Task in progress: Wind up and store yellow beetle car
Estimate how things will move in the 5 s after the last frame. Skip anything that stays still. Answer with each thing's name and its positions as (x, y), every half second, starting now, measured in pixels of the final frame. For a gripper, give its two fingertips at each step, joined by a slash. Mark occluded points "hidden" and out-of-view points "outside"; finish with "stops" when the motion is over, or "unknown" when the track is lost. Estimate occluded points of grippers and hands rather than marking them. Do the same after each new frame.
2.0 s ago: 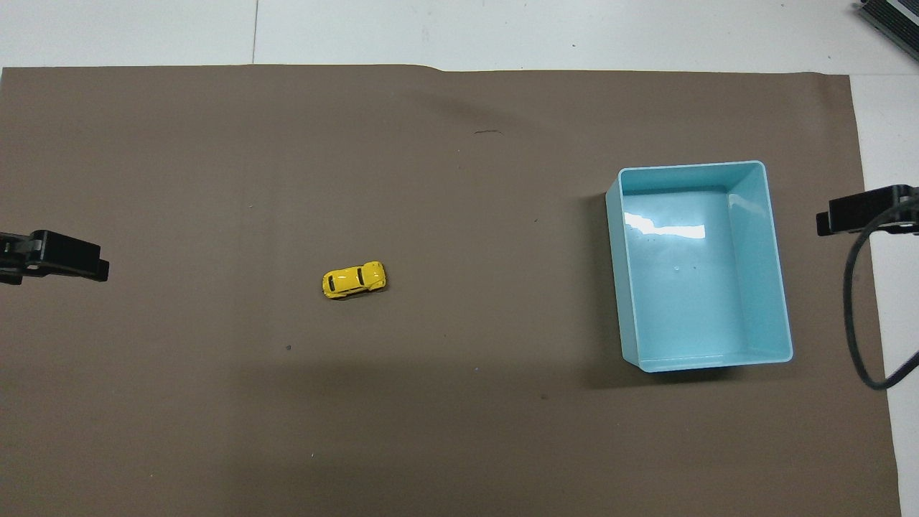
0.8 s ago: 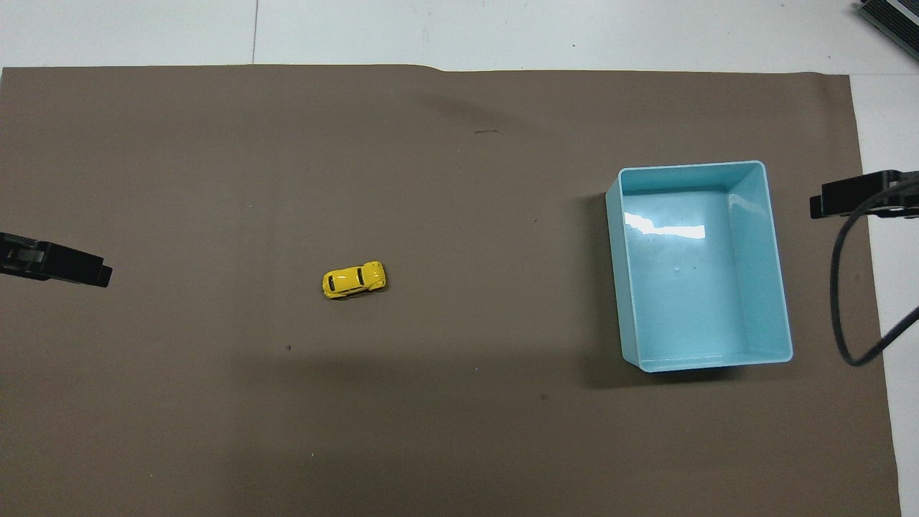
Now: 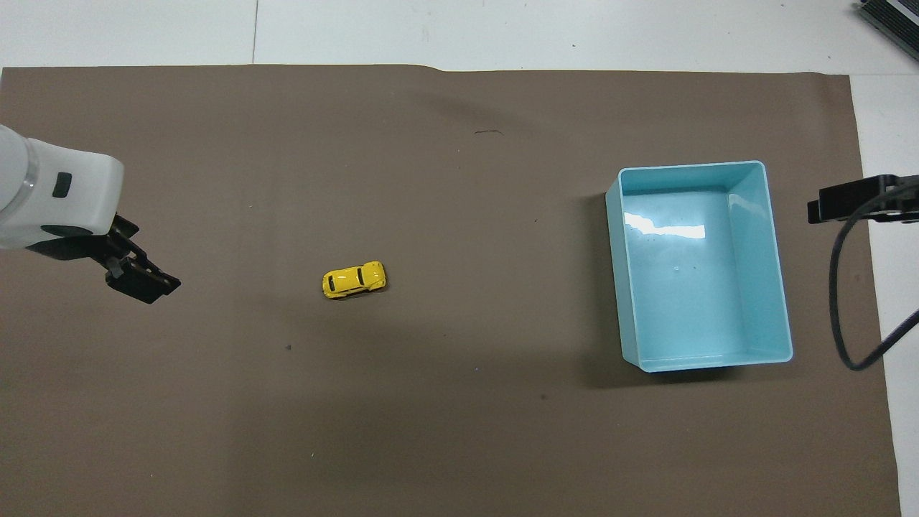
yellow beetle toy car: (355, 280) (355, 280) (355, 280) (355, 280) (354, 280) (354, 281) (349, 281) (319, 279) (294, 277) (335, 285) (345, 289)
robot's left gripper: (171, 284)/(132, 233) (242, 273)/(224, 219) (325, 281)/(316, 229) (355, 299)/(348, 250) (357, 302)/(348, 254) (364, 294)/(358, 266) (359, 292)/(355, 269) (328, 289)/(326, 266) (297, 288)/(295, 265) (344, 297)/(342, 274) (356, 301)/(354, 278)

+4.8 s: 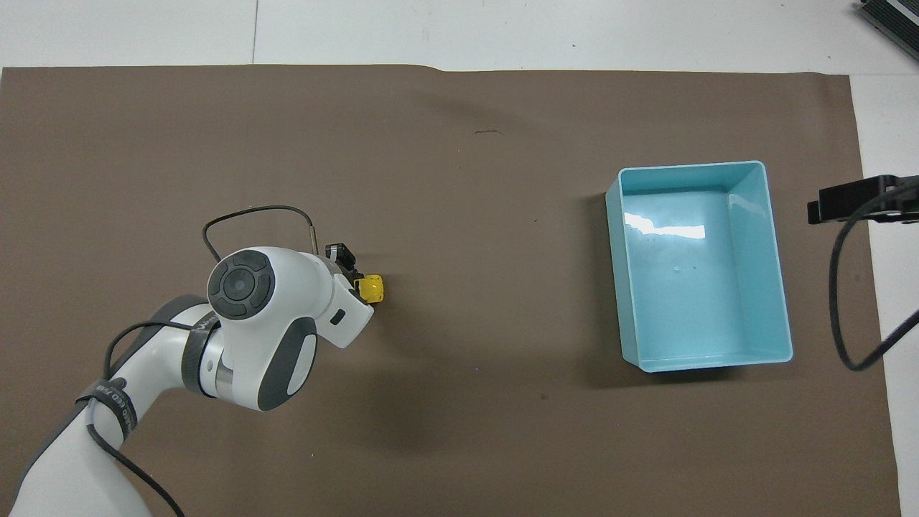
yellow beetle toy car: (352, 289) (329, 290) (302, 291) (293, 290) (376, 289) (524, 287) (575, 286) stops
robot's left gripper: (359, 300)/(357, 276) (345, 303)/(344, 280) (300, 301)/(301, 278) (280, 303)/(281, 273) (272, 284)/(257, 233) (231, 228)/(180, 198) (173, 201)/(105, 197) (138, 218)/(63, 214) (139, 232)/(64, 229) (130, 234)/(53, 231) (130, 234)/(53, 231)
robot's right gripper: (904, 212)/(816, 213) (904, 212)/(816, 213) (910, 212)/(822, 212) (915, 212)/(827, 211) (901, 220)/(813, 221) (835, 233)/(758, 260) (760, 252)/(716, 319) (667, 249)/(662, 325) (615, 257)/(616, 320) (589, 250)/(592, 306) (578, 252)/(581, 304)

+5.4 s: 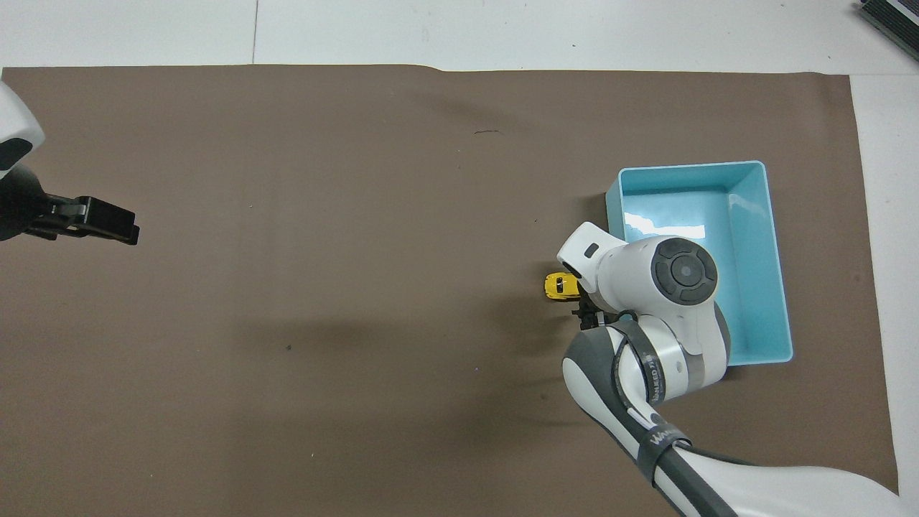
yellow beetle toy car: (576, 286) (564, 287) (573, 273) (635, 268) (690, 271) (696, 277) (684, 282) stops
robot's right gripper: (574, 261)/(578, 308) (558, 273)/(561, 295) (557, 255)/(559, 279) (630, 251)/(633, 278) (703, 259)/(710, 283) (688, 263)/(694, 286) (677, 269)/(682, 291) (672, 264)/(682, 304) (703, 235)/(709, 292) (728, 207)/(724, 270) (743, 190)/(729, 256)

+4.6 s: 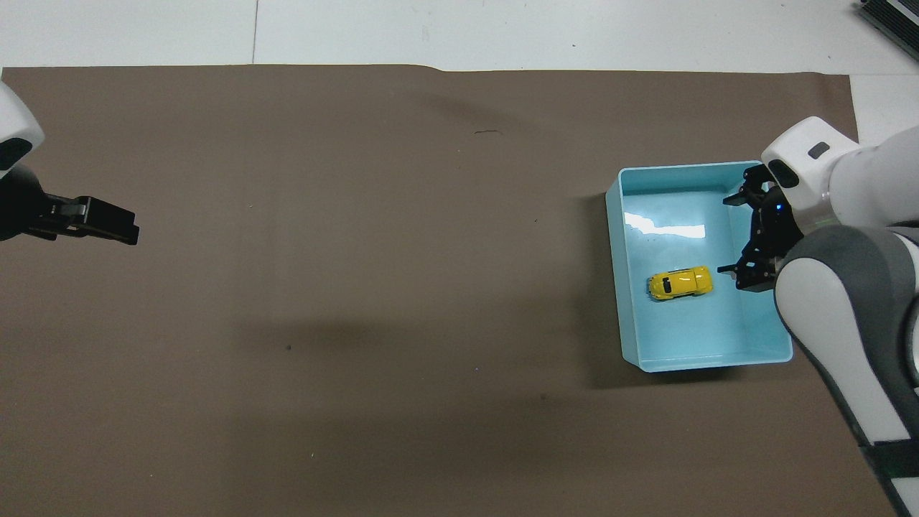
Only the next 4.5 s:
robot's right gripper: (730, 204)/(724, 266) (754, 187)/(738, 253) (853, 189)/(800, 242) (864, 240)/(784, 244) outside/(832, 247) outside/(836, 242) outside/(833, 232) (905, 229)/(817, 228) (907, 229)/(819, 228) (914, 230)/(826, 227)

